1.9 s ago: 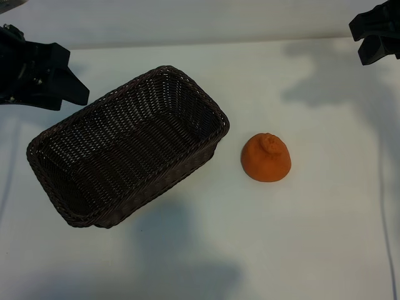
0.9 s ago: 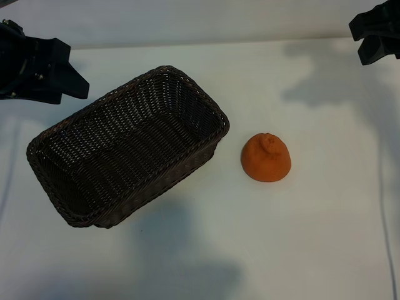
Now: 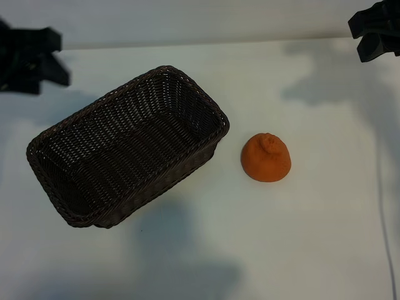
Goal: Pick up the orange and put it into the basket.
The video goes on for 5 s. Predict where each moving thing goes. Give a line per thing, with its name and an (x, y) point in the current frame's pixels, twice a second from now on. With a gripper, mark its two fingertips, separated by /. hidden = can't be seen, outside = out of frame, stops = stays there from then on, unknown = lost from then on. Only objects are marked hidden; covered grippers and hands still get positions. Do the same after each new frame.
dark brown wicker basket: (128, 147) (128, 147) (128, 147) (128, 147) (128, 147) (131, 148) (139, 152) (146, 154) (143, 136) (126, 121) (129, 132)
robot's left gripper: (39, 85)/(67, 77) outside/(20, 110) (6, 139)/(33, 128) (18, 155)/(42, 142) (29, 170)/(52, 157) (48, 182)/(68, 169) (59, 188)/(67, 183) (69, 185)/(76, 180) (66, 149)/(74, 146) (50, 111)/(59, 110) (62, 121)/(70, 120)

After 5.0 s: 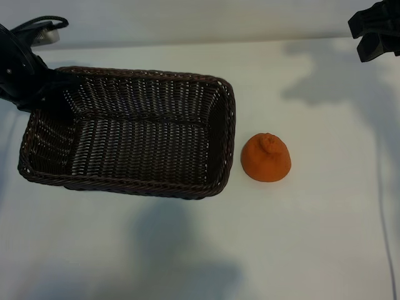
dark brown wicker basket: (128, 133) (141, 129) (146, 131) (150, 133) (153, 134) (156, 136) (158, 137) (160, 137) stops
robot's left gripper: (61, 120)/(69, 119) (75, 126)/(82, 125) (90, 131)/(96, 130) (91, 131)/(97, 130) (91, 130)/(97, 129) (88, 115)/(95, 115) (83, 119)/(90, 118) (100, 128)/(107, 127) (100, 128)/(107, 127) (87, 131)/(107, 129) (81, 139)/(105, 137)

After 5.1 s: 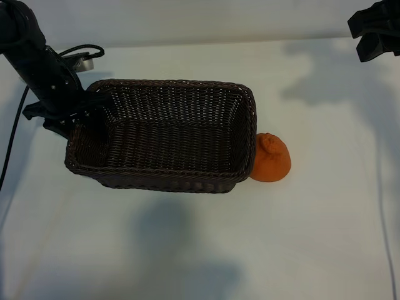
robot's left gripper: (80, 141)/(104, 139) (76, 133)/(101, 130) (62, 104)/(89, 101) (52, 107)/(80, 104) (49, 103)/(78, 101) stops
robot's right gripper: (363, 54)/(393, 49) (363, 54)/(393, 49) (363, 54)/(393, 49) (363, 54)/(393, 49) (359, 54)/(388, 50) (357, 53)/(386, 49) (354, 44)/(382, 40) (354, 49)/(382, 42) (341, 112)/(362, 101) (312, 116)/(329, 104) (301, 124)/(316, 111)

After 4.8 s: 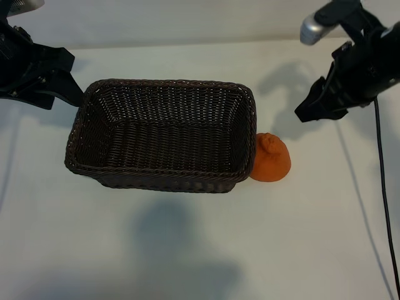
orange with knobbed top: (266, 157) (266, 157) (266, 157) (266, 157) (267, 158) (283, 147) (303, 128) (310, 120) (283, 121) (227, 122) (183, 122)
robot's right gripper: (302, 115)/(317, 103) (293, 130)/(308, 117) (271, 162)/(284, 148) (269, 158)/(283, 146) (275, 154)/(277, 152) (292, 146)/(293, 145) (311, 120)/(313, 118) (322, 106)/(324, 104) (317, 111)/(319, 110) (257, 111)/(259, 109) (177, 112)/(179, 111)

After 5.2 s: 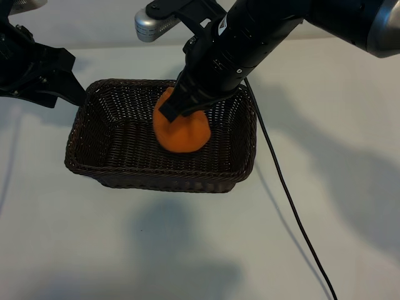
orange with knobbed top: (181, 121) (181, 113) (183, 137) (188, 147) (190, 151) stops
robot's right gripper: (180, 109)/(182, 108) (181, 101)/(183, 99) (182, 129)/(183, 128) (177, 136)/(186, 128) (170, 141)/(190, 125) (164, 117)/(181, 102) (179, 102)/(190, 91) (242, 85)/(253, 75) (331, 79)/(344, 72) (336, 85)/(350, 78) (347, 92)/(362, 85)

